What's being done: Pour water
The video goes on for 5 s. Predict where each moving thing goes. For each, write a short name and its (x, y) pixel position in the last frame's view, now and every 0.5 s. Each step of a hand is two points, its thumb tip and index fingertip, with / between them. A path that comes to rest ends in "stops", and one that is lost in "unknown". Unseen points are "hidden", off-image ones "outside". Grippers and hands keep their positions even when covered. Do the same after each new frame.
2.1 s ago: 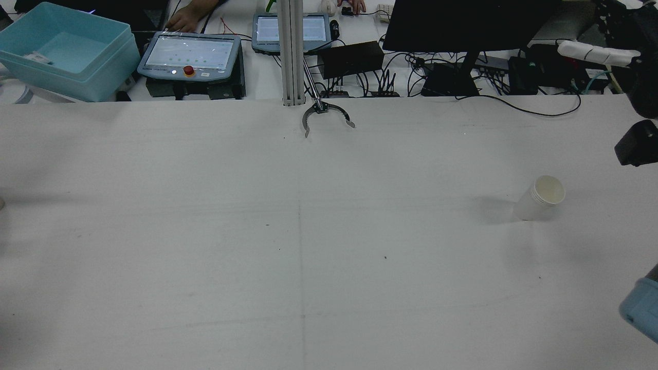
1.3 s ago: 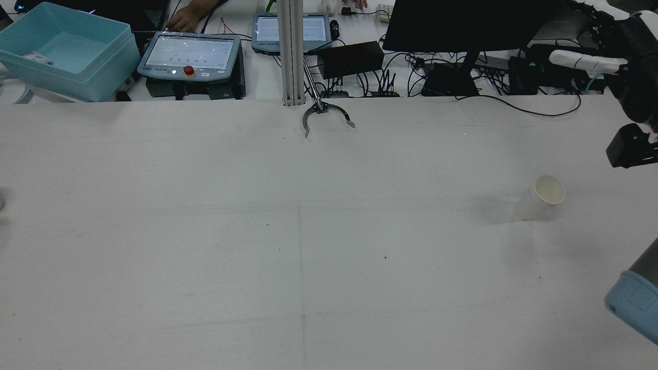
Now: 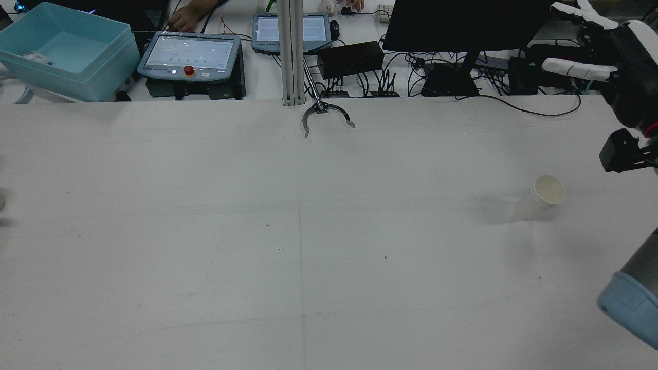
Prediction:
beige cup: (0, 201) (0, 201) (0, 201) (1, 199) (2, 198) (5, 180) (9, 162) (15, 155) (23, 150) stops
left robot hand: outside outside outside outside outside (8, 175)/(0, 142) (17, 164)/(9, 119) (27, 157)/(20, 108) (37, 151)/(31, 101) stops
right robot hand: (543, 65)/(550, 6) (544, 61)/(551, 3) (544, 61)/(551, 3) (545, 62)/(552, 5) (545, 64)/(551, 7) (538, 68)/(548, 12) (525, 77)/(544, 17) (552, 111)/(569, 54) (586, 148)/(598, 96) (570, 153)/(581, 105) (550, 172)/(557, 123)

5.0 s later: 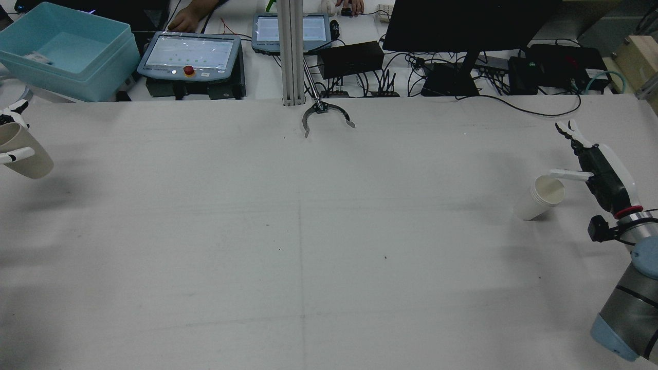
beige cup: (21, 151) (20, 150) (20, 150) (17, 152) (13, 155) (8, 161) (7, 165) (6, 167) (17, 157) (40, 144) (125, 140)
white paper cup: (540, 197) (540, 197) (540, 197) (540, 197) (540, 197) (540, 197) (539, 198) (541, 200) (537, 195) (532, 185) (534, 159)
left robot hand: (33, 151)/(28, 102) (32, 150)/(26, 101) (32, 150)/(26, 101) (28, 152)/(21, 102) (21, 154)/(14, 105) (10, 158)/(4, 109) (6, 160)/(1, 115) (4, 162)/(0, 118) (20, 154)/(18, 108) (50, 143)/(51, 95) (138, 147)/(139, 87)
right robot hand: (549, 173)/(556, 123) (555, 177)/(554, 128) (559, 180)/(552, 131) (572, 189)/(564, 143) (563, 199)/(559, 155) (537, 205)/(534, 164) (532, 206)/(525, 174) (527, 207)/(521, 178) (520, 199)/(514, 173) (513, 186)/(507, 164) (516, 159)/(510, 137)

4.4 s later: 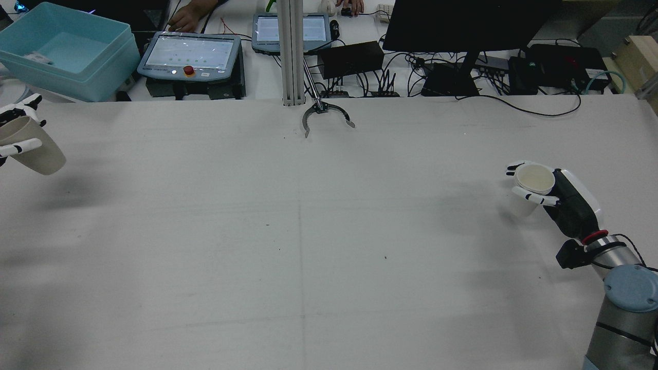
beige cup: (31, 145) (115, 141) (199, 137) (245, 161) (290, 187) (303, 192) (307, 193) (308, 193) (311, 200) (298, 195) (188, 182)
white paper cup: (532, 188) (534, 162) (537, 135) (516, 98) (494, 61) (417, 107) (376, 138) (376, 154) (390, 139) (398, 131) (453, 103)
left robot hand: (40, 143)/(41, 96) (128, 146)/(129, 88) (216, 150)/(217, 81) (262, 180)/(267, 110) (306, 212)/(314, 142) (319, 215)/(328, 145) (323, 215)/(332, 145) (324, 215)/(333, 143) (327, 221)/(336, 149) (314, 216)/(323, 143) (205, 195)/(204, 129)
right robot hand: (513, 189)/(507, 168) (516, 162)/(510, 140) (518, 135)/(513, 112) (492, 104)/(491, 77) (464, 73)/(468, 41) (391, 133)/(394, 72) (352, 171)/(355, 97) (359, 183)/(357, 116) (369, 168)/(371, 104) (377, 159)/(379, 96) (431, 119)/(432, 73)

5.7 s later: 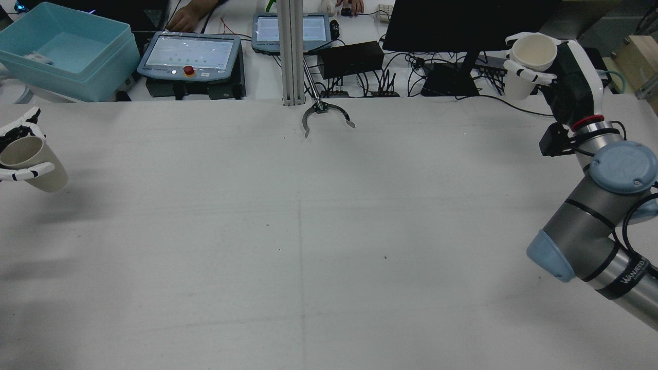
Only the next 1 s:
beige cup: (34, 163) (16, 183) (5, 199)
white paper cup: (529, 64) (517, 90) (507, 105)
left robot hand: (52, 166)/(39, 109) (27, 183)/(13, 140) (14, 199)/(1, 165)
right robot hand: (506, 64)/(506, 40) (495, 90)/(494, 68) (486, 105)/(484, 85)

